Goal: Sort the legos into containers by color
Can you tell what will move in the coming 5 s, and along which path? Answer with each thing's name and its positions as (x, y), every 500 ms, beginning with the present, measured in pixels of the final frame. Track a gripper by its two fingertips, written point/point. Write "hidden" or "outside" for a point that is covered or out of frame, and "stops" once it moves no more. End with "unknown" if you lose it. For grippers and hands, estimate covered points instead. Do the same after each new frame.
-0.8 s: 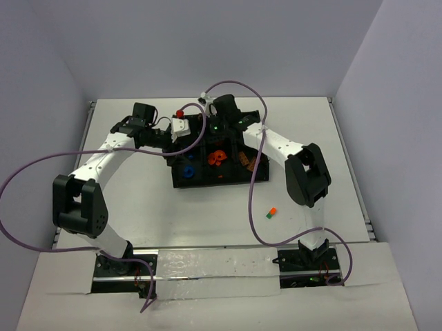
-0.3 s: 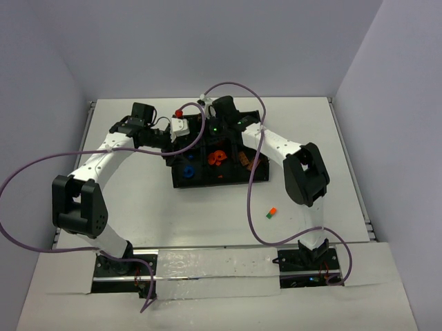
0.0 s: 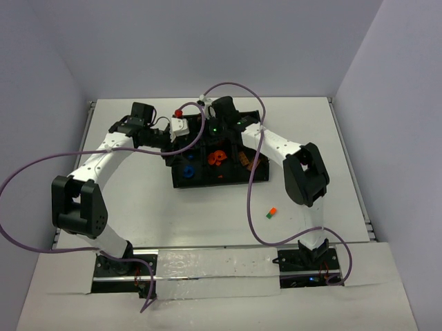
robot's left gripper: (187, 144)/(190, 162) (187, 145)/(190, 162) (190, 142)/(193, 160) (181, 133)/(188, 150) (171, 136)/(182, 149) (167, 137)/(179, 151) (169, 142)/(180, 158) (169, 145)/(179, 161) stops
robot's right gripper: (186, 146)/(201, 142) (187, 148)/(202, 143) (189, 147)/(205, 142) (231, 141)/(246, 134) (274, 193)/(281, 186) (278, 210)/(286, 201) (282, 208)/(280, 193) (276, 211)/(268, 202) (276, 212)/(269, 204) (277, 213)/(270, 206) (274, 210)/(272, 208)

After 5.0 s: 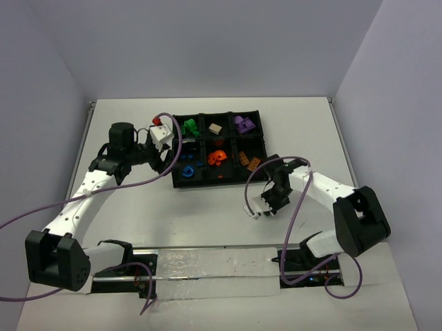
small green lego brick: hidden (217, 154) (210, 153) (206, 157) (205, 157) (198, 160) hidden hidden (187, 134) stops
small orange lego brick: hidden (222, 154) (216, 153) (212, 156) (211, 158) (216, 151) (220, 144) (220, 142) (220, 142) hidden (211, 173)
robot's left gripper: (171, 148)/(181, 164) (182, 149)/(189, 165) (198, 147)/(201, 165) (205, 150)/(207, 165) (207, 155)/(208, 160) (203, 159)/(204, 161) (186, 135)/(188, 136) (186, 122)/(189, 123) (183, 111)/(195, 118) (170, 98)/(185, 105) (147, 107)/(166, 111)
robot's right gripper: (273, 209)/(270, 206) (230, 159)/(229, 156) (216, 158)/(216, 155) (213, 162)/(213, 159) (211, 163)/(211, 160) (213, 162)/(214, 158) (222, 149)/(223, 146) (222, 148)/(224, 146) (222, 147)/(224, 145) (217, 159)/(218, 156) (215, 165)/(224, 149)

